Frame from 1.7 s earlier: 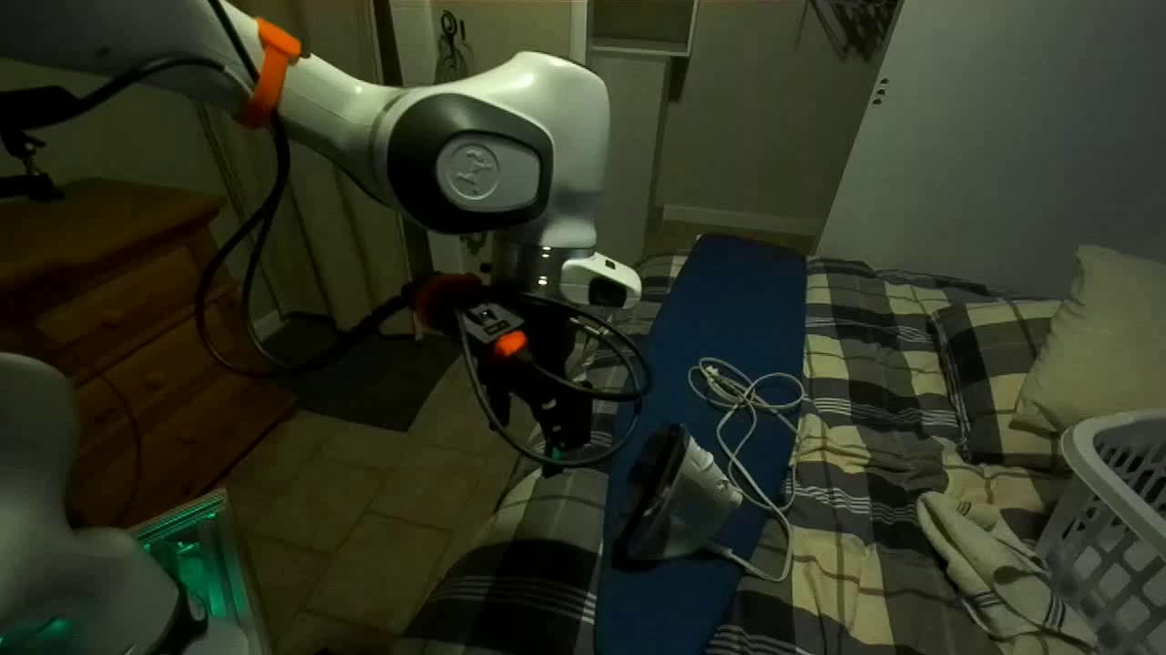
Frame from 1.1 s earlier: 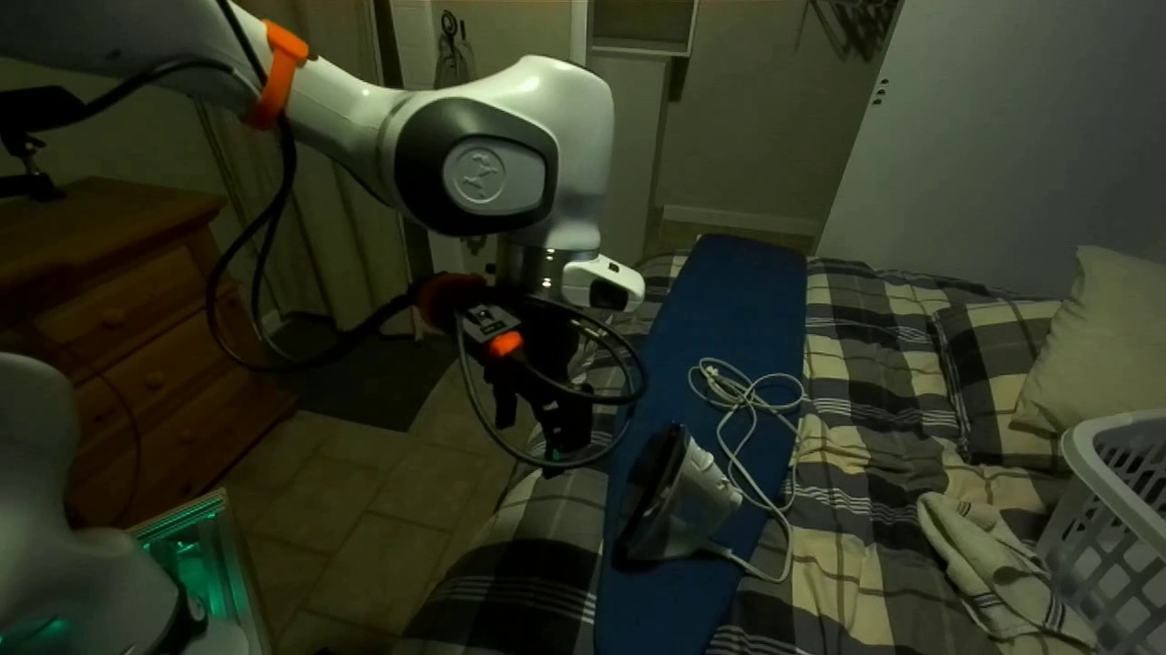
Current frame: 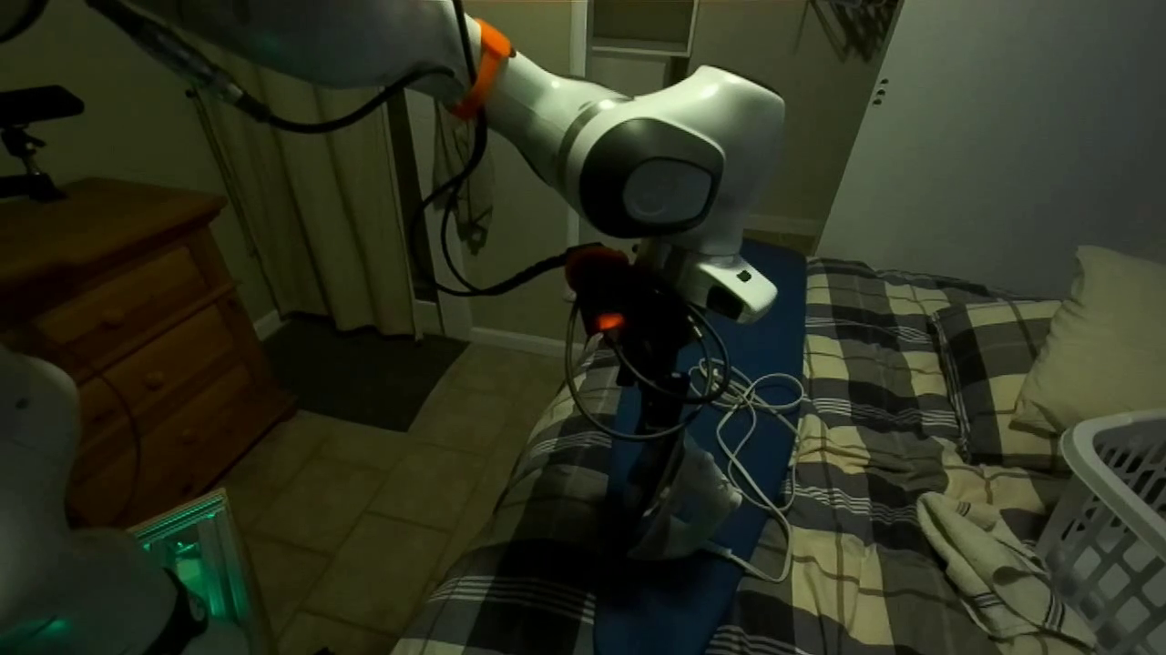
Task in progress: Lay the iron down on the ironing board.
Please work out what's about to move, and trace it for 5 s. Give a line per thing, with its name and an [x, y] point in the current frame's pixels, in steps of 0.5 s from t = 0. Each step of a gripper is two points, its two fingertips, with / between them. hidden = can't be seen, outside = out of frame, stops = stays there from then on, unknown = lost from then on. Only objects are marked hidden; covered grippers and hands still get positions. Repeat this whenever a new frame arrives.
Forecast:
gripper: [645, 440]/[628, 389] [645, 440]/[628, 389] [651, 461]/[637, 410] [726, 541]/[706, 474] [789, 568]/[763, 493] [792, 563]/[768, 488] [786, 560]/[767, 483] [801, 554]/[784, 474] [779, 519]/[763, 446] [736, 524]/[724, 456] [717, 524]/[709, 459]

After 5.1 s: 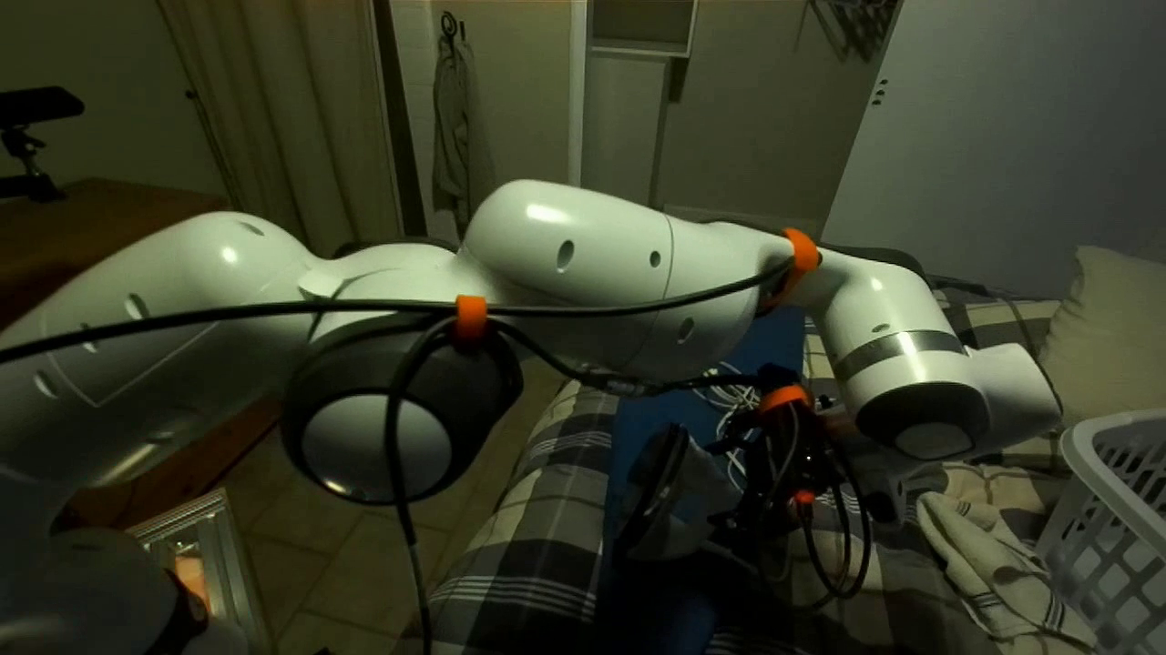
white clothes iron: [676, 497] [677, 498] [687, 499] [711, 499] [735, 488] [772, 475] [798, 506] [811, 524] stops
gripper: [711, 524]/[705, 460] [702, 509]/[699, 472] [706, 506]/[704, 476] [740, 502]/[736, 475] [775, 485]/[768, 463] [798, 463]/[792, 442] [784, 453]/[780, 434] [772, 433]/[769, 416] [814, 465]/[798, 430] [852, 542]/[817, 489] [878, 554]/[840, 499]

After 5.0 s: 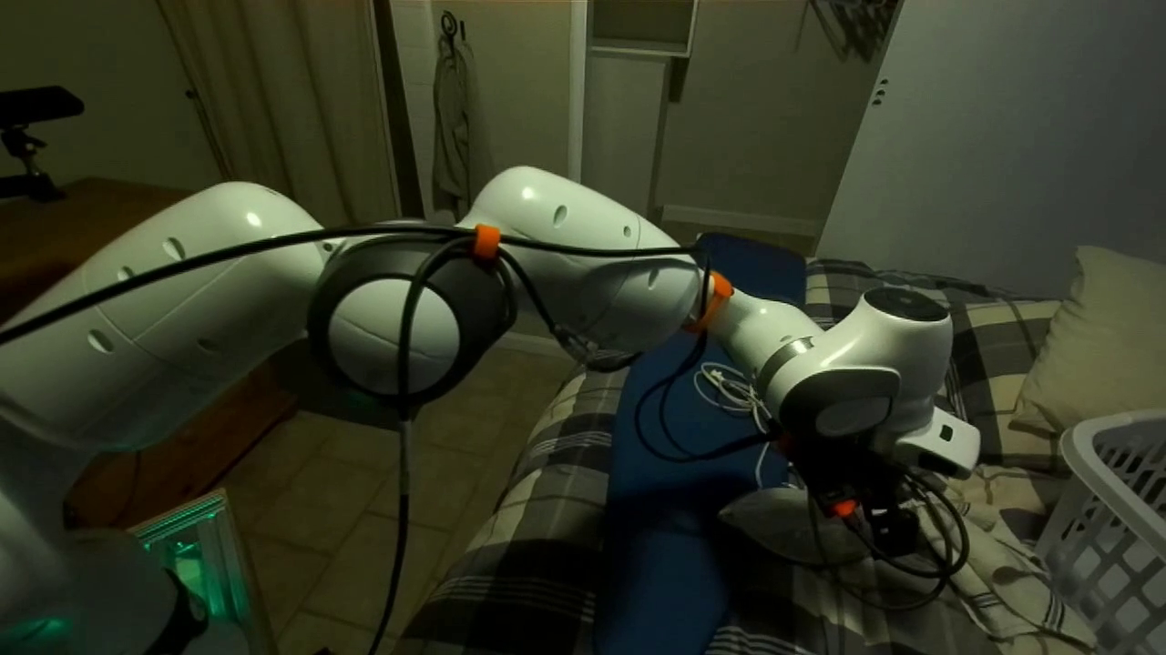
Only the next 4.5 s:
white clothes iron: [811, 524] [811, 524] [807, 522] [803, 521] [773, 503] [730, 479] [714, 469] stops
gripper: [878, 554]/[840, 499] [872, 542]/[838, 488] [846, 537]/[828, 501] [831, 525]/[821, 502] [791, 499]/[783, 478] [727, 470]/[724, 451] [699, 448]/[699, 429] [729, 420]/[723, 378] [757, 377]/[729, 338] [755, 356]/[723, 322]

